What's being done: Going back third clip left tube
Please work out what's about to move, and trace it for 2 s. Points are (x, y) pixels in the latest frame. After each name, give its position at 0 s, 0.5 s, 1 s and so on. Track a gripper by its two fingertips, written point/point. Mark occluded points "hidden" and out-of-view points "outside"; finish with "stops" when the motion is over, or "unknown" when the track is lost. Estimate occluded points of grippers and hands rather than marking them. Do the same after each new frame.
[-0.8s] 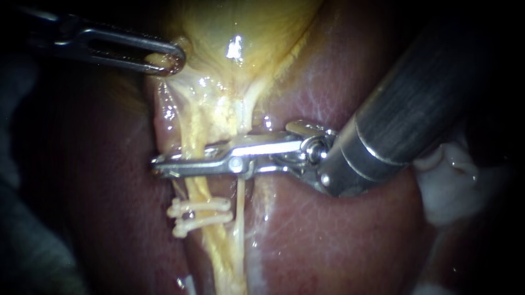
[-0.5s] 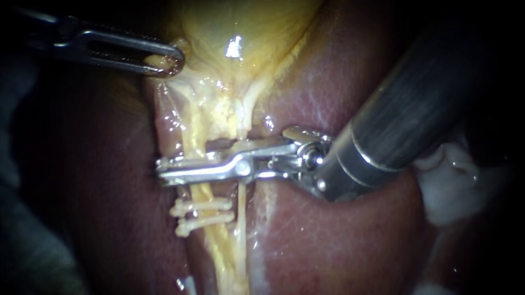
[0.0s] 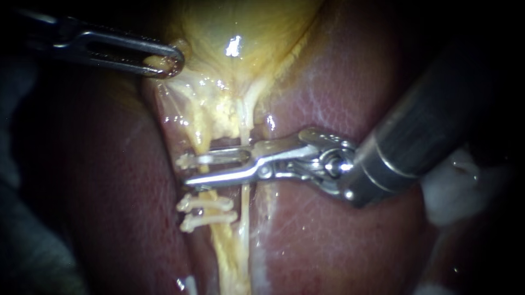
white surgical clip: (199, 159) (196, 163) (203, 166) (210, 169) (214, 170)
yellow-green gallbladder: (234, 51) (234, 51) (238, 53) (242, 56) (244, 57)
yellowish duct with clips: (212, 205) (208, 203) (213, 206) (219, 208) (222, 210)
left gripper: (182, 63)/(178, 69) (181, 61)/(177, 66) (192, 65)/(188, 71) (203, 70)/(198, 76) (209, 73)/(204, 79)
right gripper: (181, 158)/(185, 184) (249, 150)/(250, 197) (275, 146)/(277, 195) (302, 142)/(304, 194) (318, 139)/(321, 193)

